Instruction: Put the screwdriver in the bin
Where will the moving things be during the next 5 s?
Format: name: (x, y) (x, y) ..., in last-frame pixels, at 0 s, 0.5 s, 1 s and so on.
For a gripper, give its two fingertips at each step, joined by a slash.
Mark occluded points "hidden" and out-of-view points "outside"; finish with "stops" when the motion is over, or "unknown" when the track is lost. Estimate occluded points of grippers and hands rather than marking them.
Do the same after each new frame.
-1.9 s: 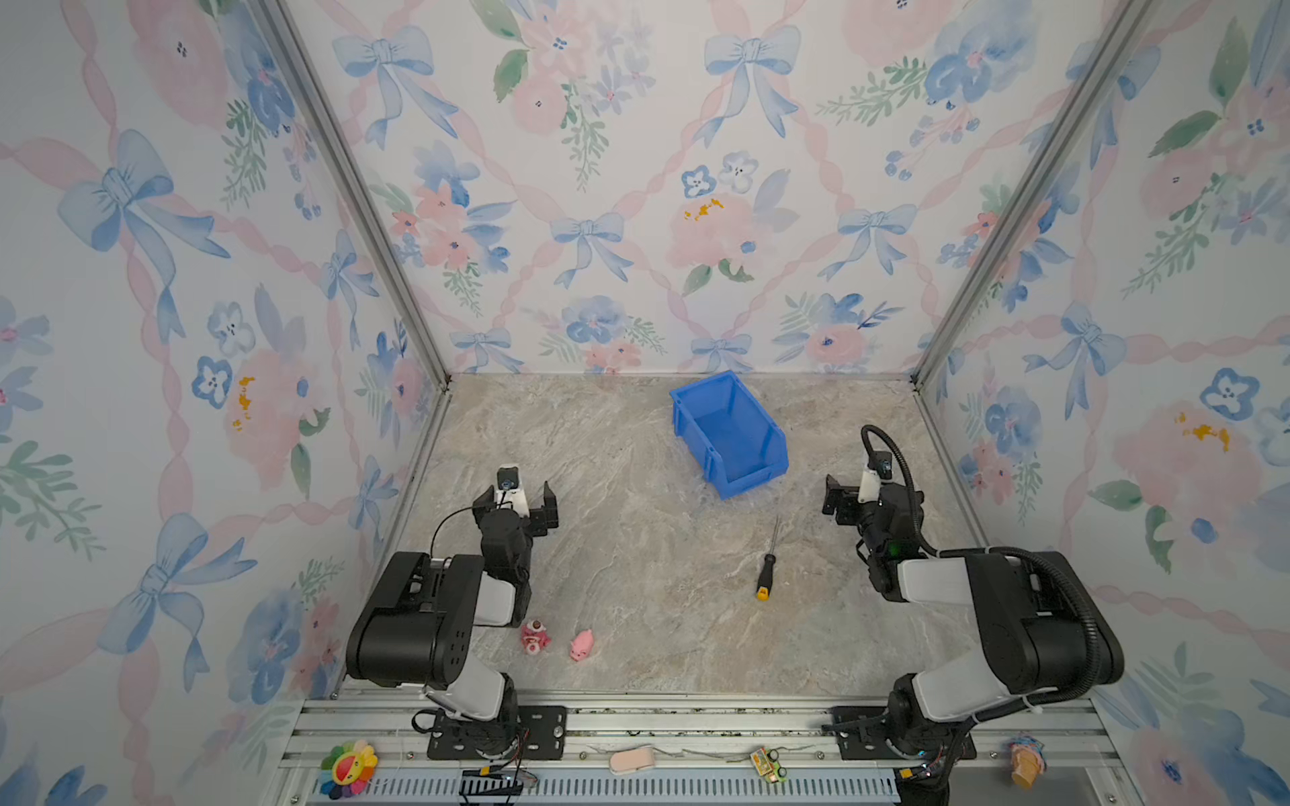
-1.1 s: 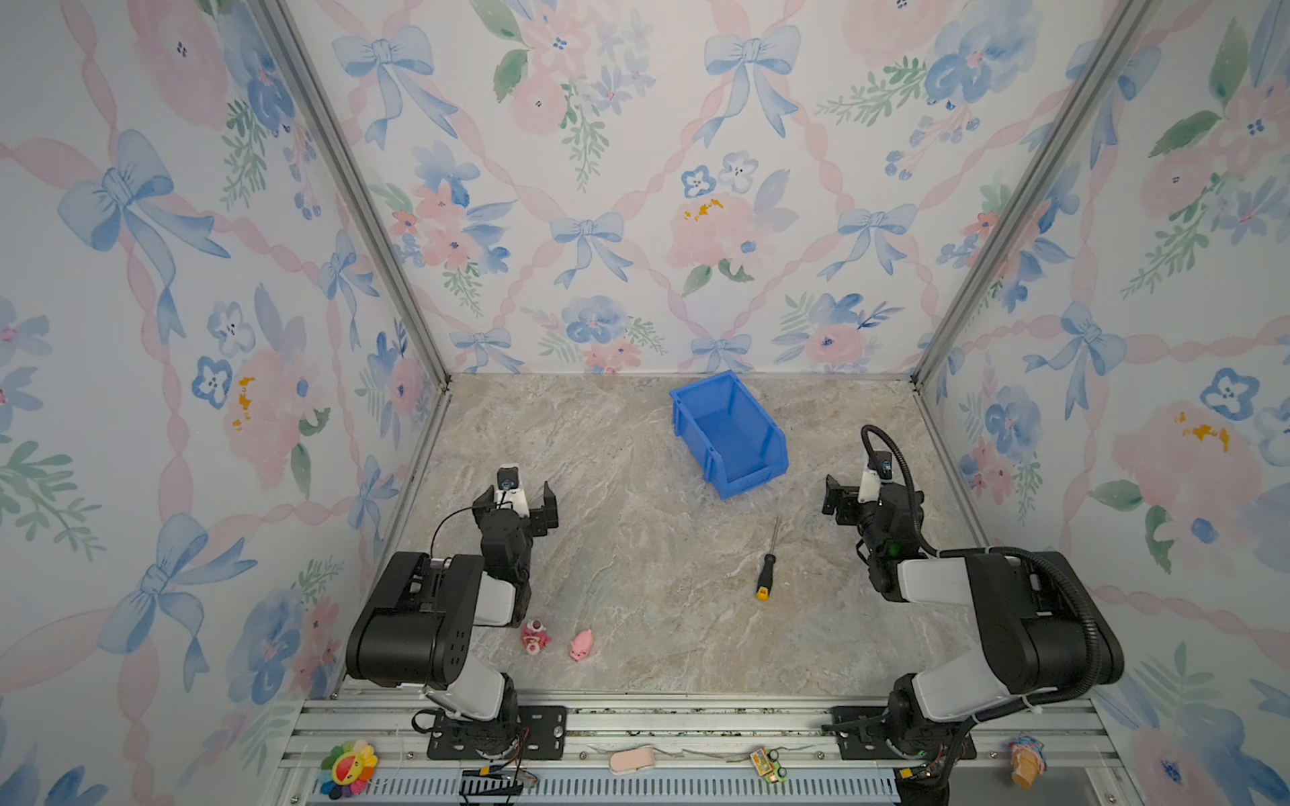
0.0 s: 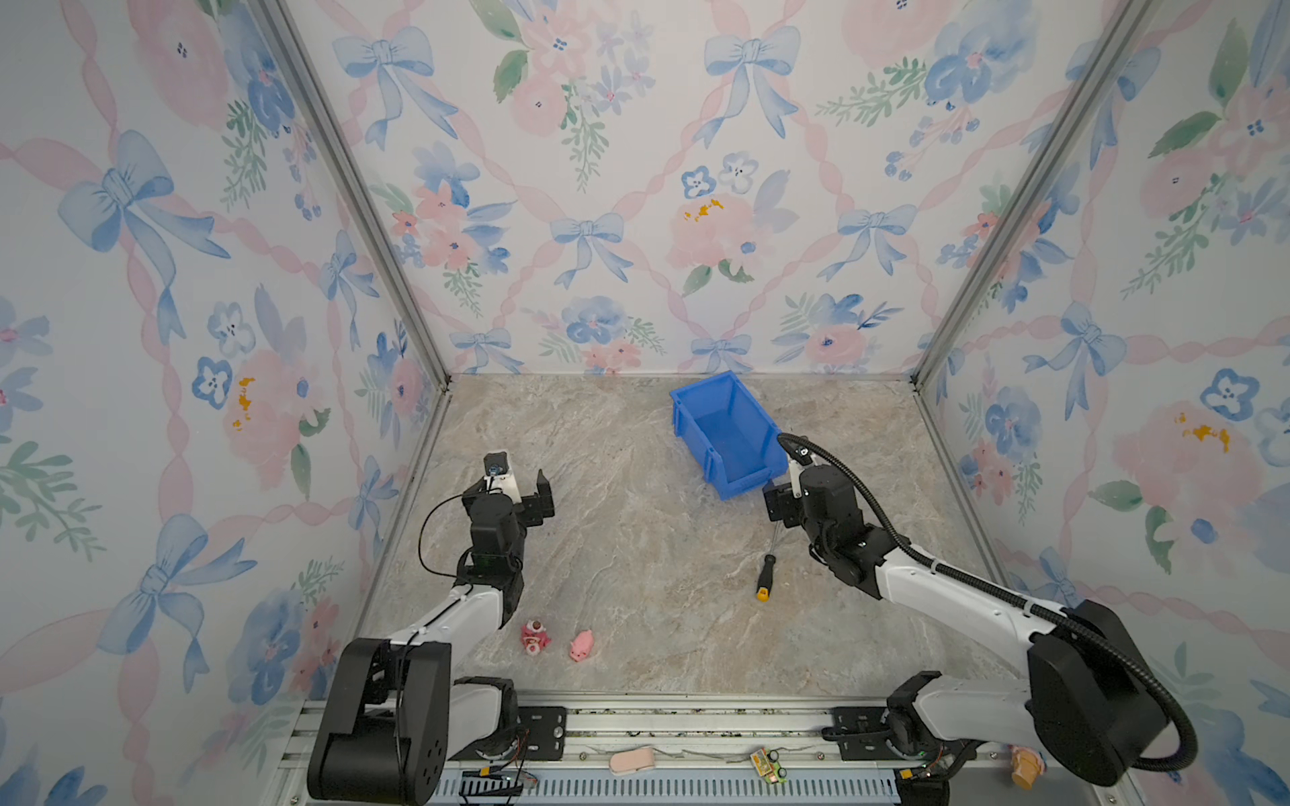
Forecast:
black and yellow screwdriver: (768, 564) (768, 564) (768, 564) (768, 564) (768, 564) (764, 565) (747, 569) (730, 573) (705, 565) (677, 552) (677, 552)
left gripper: (482, 476)/(540, 469) (523, 473)/(568, 472) (559, 487)/(592, 491) (554, 491)/(589, 495) (549, 496)/(587, 500) (544, 500)/(584, 504) (544, 500)/(584, 504) (544, 500)/(584, 504) (546, 501)/(585, 505) (560, 507)/(596, 512) (644, 531)/(669, 546)
right gripper: (766, 486)/(814, 484) (747, 511)/(786, 507) (735, 550)/(776, 548) (739, 559)/(776, 558) (744, 569)/(776, 568) (747, 575)/(774, 574) (744, 569)/(767, 560) (741, 563)/(759, 547) (722, 563)/(733, 543) (698, 567)/(702, 542) (719, 558)/(718, 530)

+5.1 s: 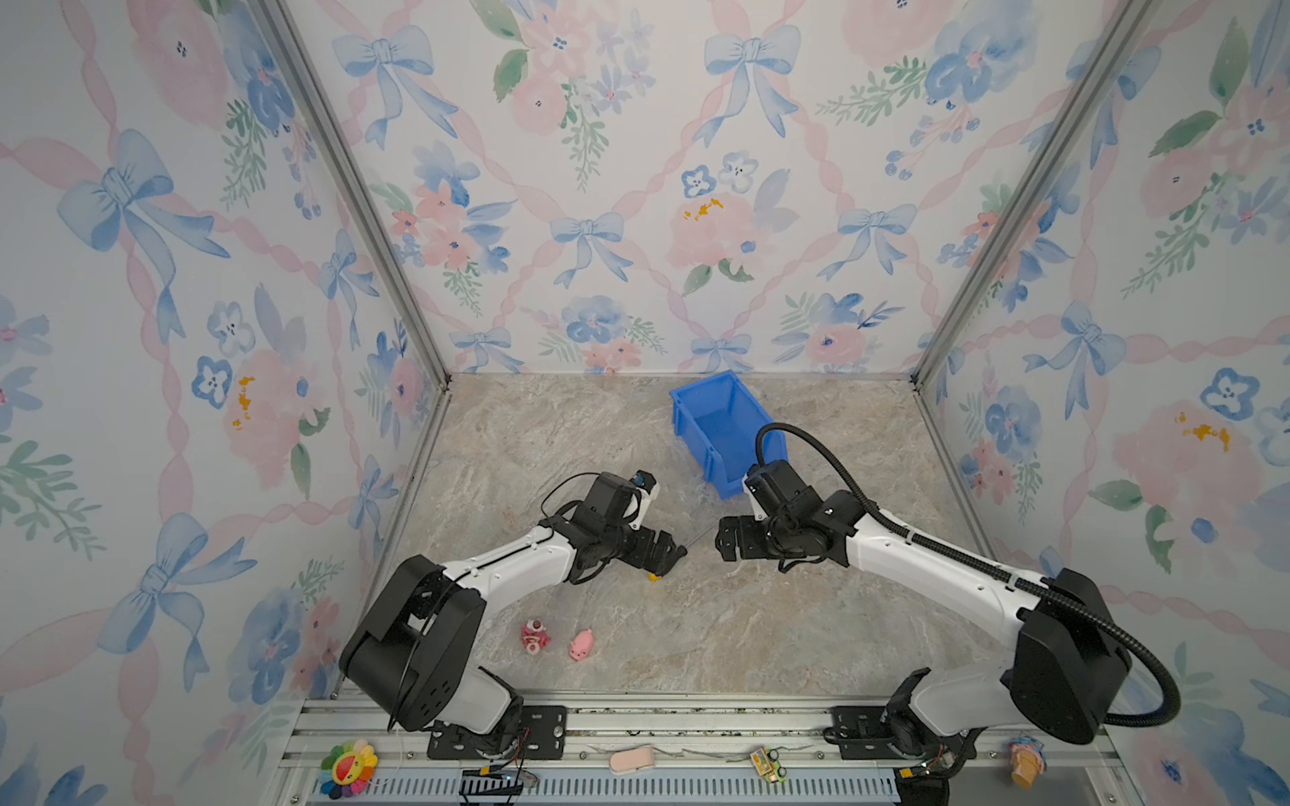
black and yellow screwdriver: (677, 552) (675, 552) hidden hidden (680, 471) (718, 410) (726, 407) (730, 423) (736, 448) stops
left gripper: (661, 536)/(683, 552) (661, 547)/(678, 565) (663, 554)/(674, 564) (667, 545)/(675, 553) (676, 471)/(686, 477) (714, 413)/(725, 419) (726, 413)/(737, 417) (723, 411)/(737, 420) (705, 417)/(724, 431) (667, 443)/(690, 452) (570, 464)/(607, 470)
right gripper: (724, 556)/(722, 528) (752, 547)/(754, 517) (758, 537)/(761, 506) (764, 530)/(766, 502) (773, 522)/(777, 494) (790, 513)/(791, 487) (806, 505)/(806, 482) (817, 496)/(817, 474) (829, 501)/(830, 478) (841, 521)/(843, 495) (851, 532)/(859, 506)

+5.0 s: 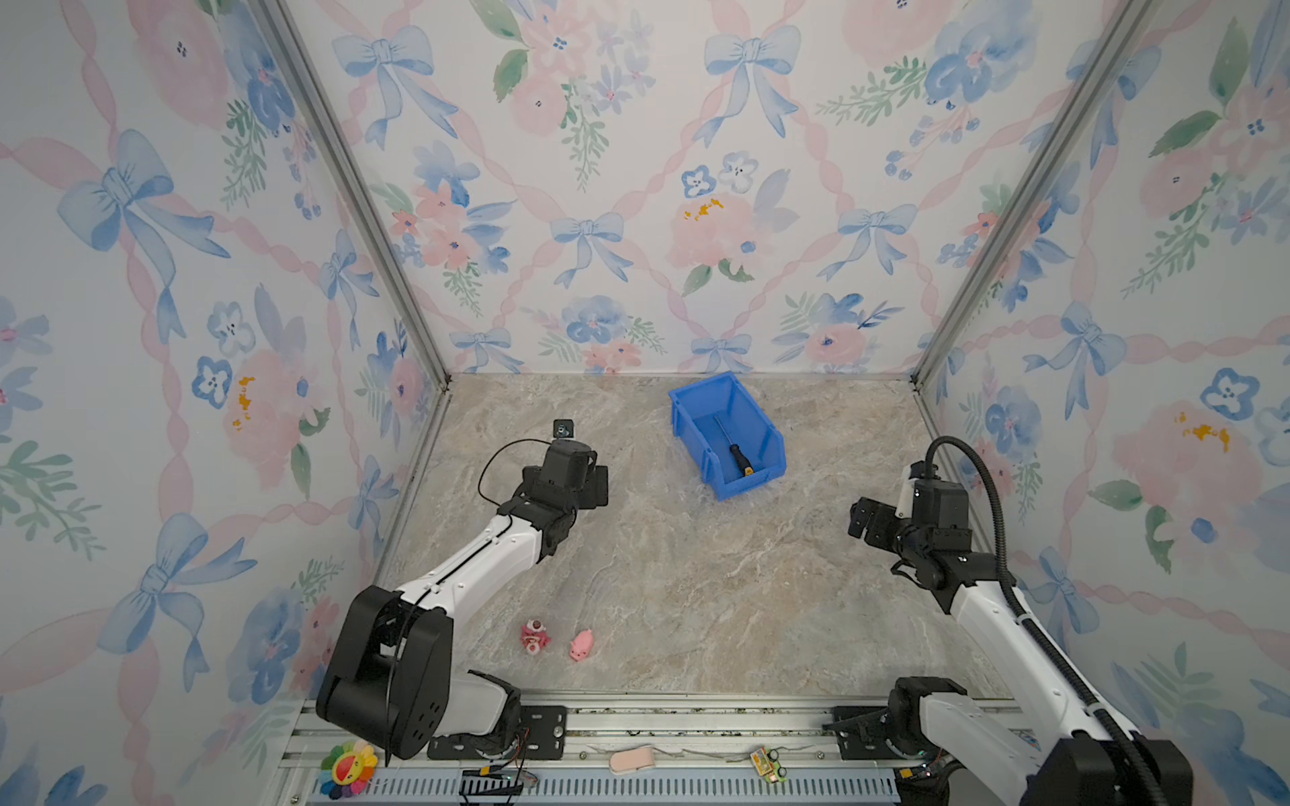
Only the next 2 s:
left gripper: (570, 463)/(607, 469) (530, 496)/(577, 500) (504, 502)/(558, 498) (498, 494)/(554, 490) (494, 488)/(550, 484)
right gripper: (851, 532)/(859, 506) (842, 542)/(855, 518) (841, 506)/(885, 504) (835, 492)/(886, 491) (831, 482)/(887, 482)

